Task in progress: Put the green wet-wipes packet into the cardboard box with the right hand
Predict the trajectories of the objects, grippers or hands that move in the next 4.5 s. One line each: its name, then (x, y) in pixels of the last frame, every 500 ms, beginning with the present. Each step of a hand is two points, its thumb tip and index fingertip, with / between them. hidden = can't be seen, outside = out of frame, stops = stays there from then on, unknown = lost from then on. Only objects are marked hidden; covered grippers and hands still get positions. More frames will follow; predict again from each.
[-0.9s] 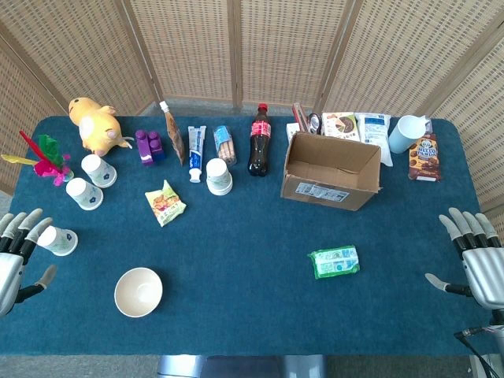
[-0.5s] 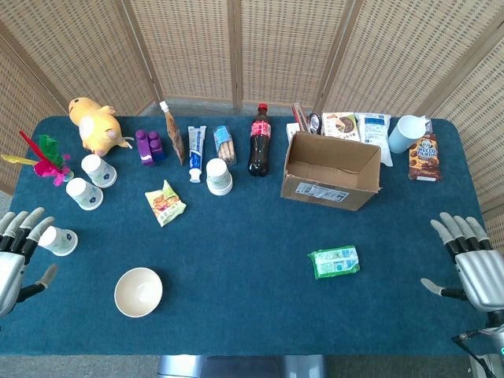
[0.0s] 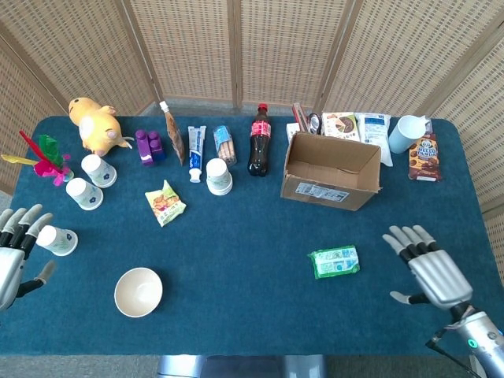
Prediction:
green wet-wipes packet: (335, 261) (335, 261) (335, 261) (329, 258) (342, 221) (335, 156) (326, 156) (341, 179) stops
left robot hand: (54, 262)/(51, 215) (47, 259)/(44, 212) (38, 256)/(34, 209) (41, 254)/(37, 207) (42, 254)/(39, 207) (37, 255)/(33, 208) (33, 254)/(28, 207) (31, 256)/(24, 208) (32, 264)/(27, 216) (44, 261)/(42, 214)
right robot hand: (391, 294)/(384, 236) (354, 292)/(336, 241) (344, 277)/(321, 242) (337, 271)/(318, 240) (353, 239)/(333, 200) (343, 173)/(329, 134) (335, 170)/(320, 133) (346, 183)/(327, 125) (376, 211)/(368, 153) (404, 244)/(409, 185)

